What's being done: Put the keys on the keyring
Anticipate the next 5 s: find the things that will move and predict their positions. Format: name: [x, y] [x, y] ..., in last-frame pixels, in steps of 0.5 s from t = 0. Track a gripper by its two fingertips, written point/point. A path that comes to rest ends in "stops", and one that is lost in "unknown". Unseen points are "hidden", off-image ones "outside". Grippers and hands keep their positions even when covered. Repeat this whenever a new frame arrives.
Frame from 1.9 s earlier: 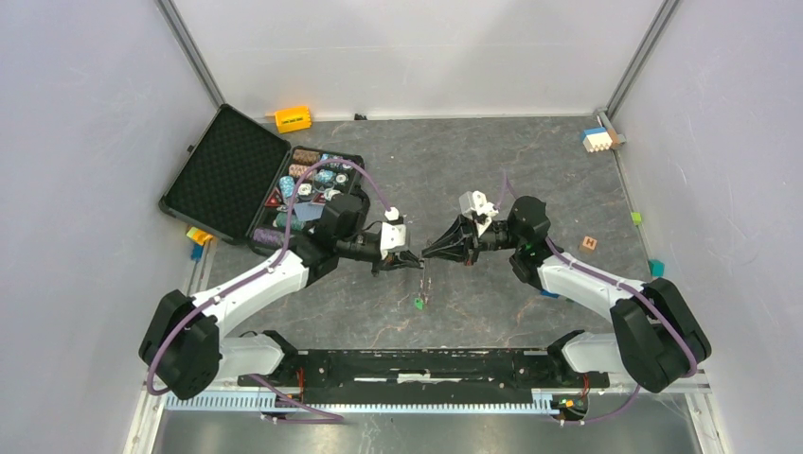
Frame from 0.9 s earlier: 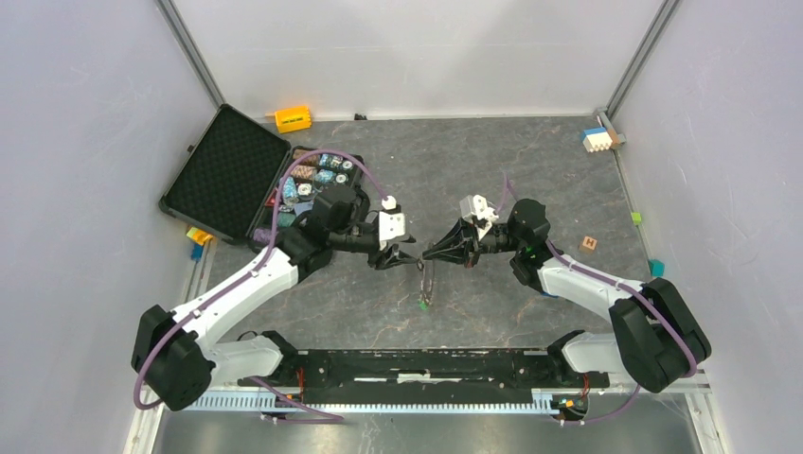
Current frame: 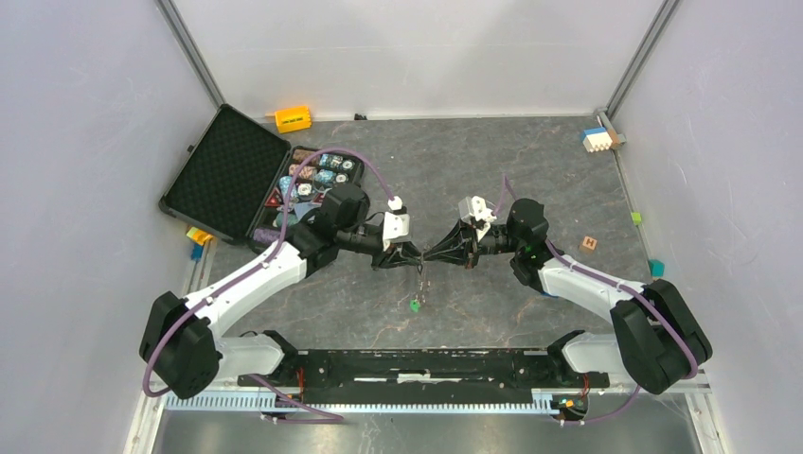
key with green tag: [415, 303] [413, 302] [422, 300] [430, 298] [437, 299] [424, 301] [411, 303] [419, 303] [429, 303] stops

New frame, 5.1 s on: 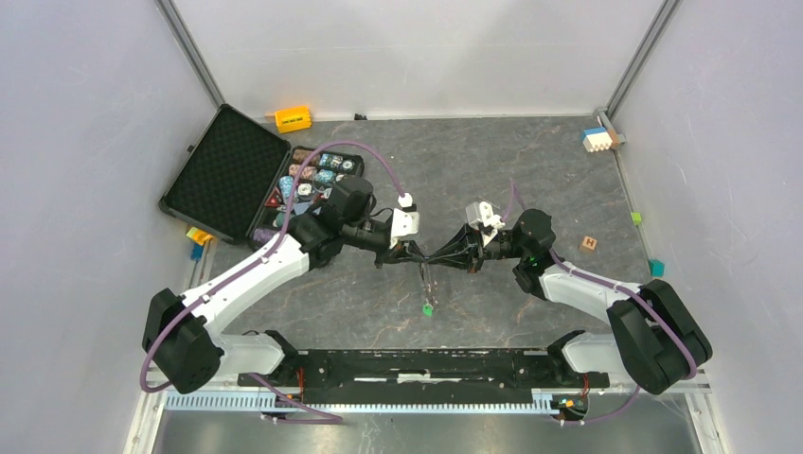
robot's left gripper: [425, 259]/[425, 259] [424, 257]/[424, 257] [427, 257]/[427, 257] [423, 257]/[423, 257] [424, 255]/[424, 255] [423, 258]/[423, 258] [424, 259]/[424, 259] [425, 259]/[425, 259] [413, 247]/[414, 270] [420, 253]/[419, 273] [424, 260]/[423, 267]

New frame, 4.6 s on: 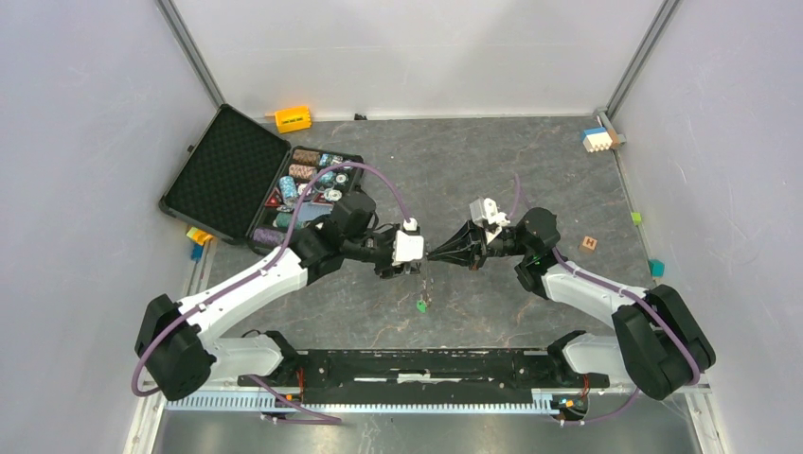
robot's left gripper: [421, 251]/[420, 271] [424, 261]/[423, 265] [425, 263]/[425, 263] [432, 263]/[432, 263] [426, 255]/[425, 277] [424, 248]/[423, 266] [430, 257]/[429, 264] [430, 263]/[430, 263] [431, 254]/[431, 254] [424, 256]/[424, 256] [426, 259]/[426, 259]

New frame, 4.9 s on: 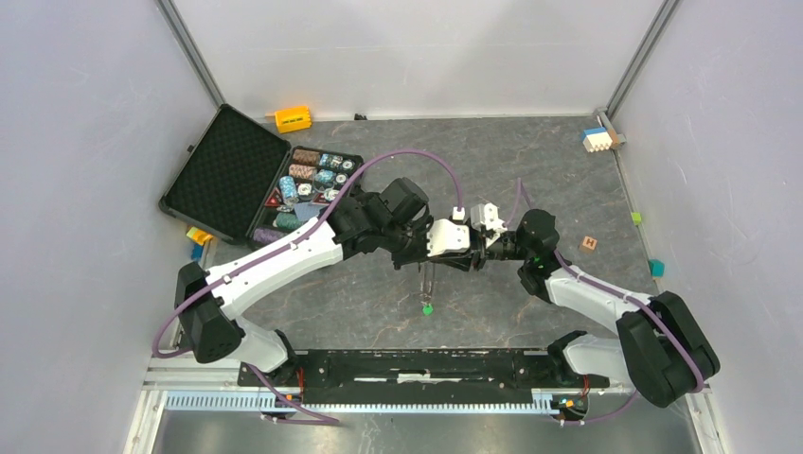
large dark keyring disc: [428, 278] [428, 279] [428, 279] [426, 280] [425, 280] [428, 291] [432, 302] stops
key with green tag: [428, 307] [428, 308] [429, 309] [425, 310] [422, 310] [410, 322] [403, 334] stops
key with blue tag: [422, 266] [421, 266] [421, 267] [420, 267] [424, 266] [435, 268] [445, 270] [445, 270] hidden hidden hidden
robot's left gripper: [426, 259]/[426, 259] [427, 259]/[427, 259] [427, 260]/[427, 260] [427, 260]/[427, 260] [427, 256]/[427, 262] [425, 251]/[426, 260] [389, 245]/[391, 256] [368, 237]/[376, 255] [367, 237]/[375, 255] [357, 232]/[367, 250] [355, 231]/[365, 249]
robot's right gripper: [430, 258]/[430, 248] [429, 258]/[429, 254] [428, 259]/[428, 258] [427, 260]/[427, 260] [428, 259]/[428, 259] [429, 255]/[429, 255] [427, 262]/[428, 250] [414, 290]/[416, 275] [416, 296]/[417, 282] [409, 293]/[411, 281] [406, 292]/[409, 279]

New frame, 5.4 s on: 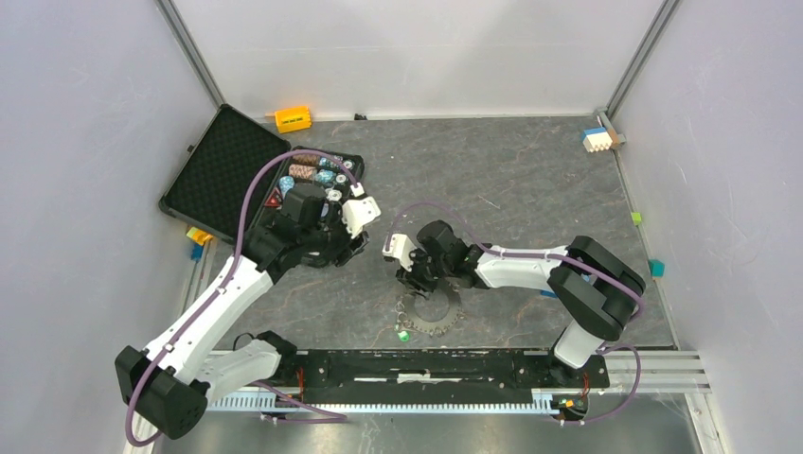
robot's right gripper: [406, 289]/[410, 276] [402, 288]/[405, 277] [406, 284]/[408, 277] [417, 286]/[417, 279] [417, 288]/[417, 280] [423, 288]/[424, 279] [424, 295]/[425, 287] [420, 289]/[422, 282] stops

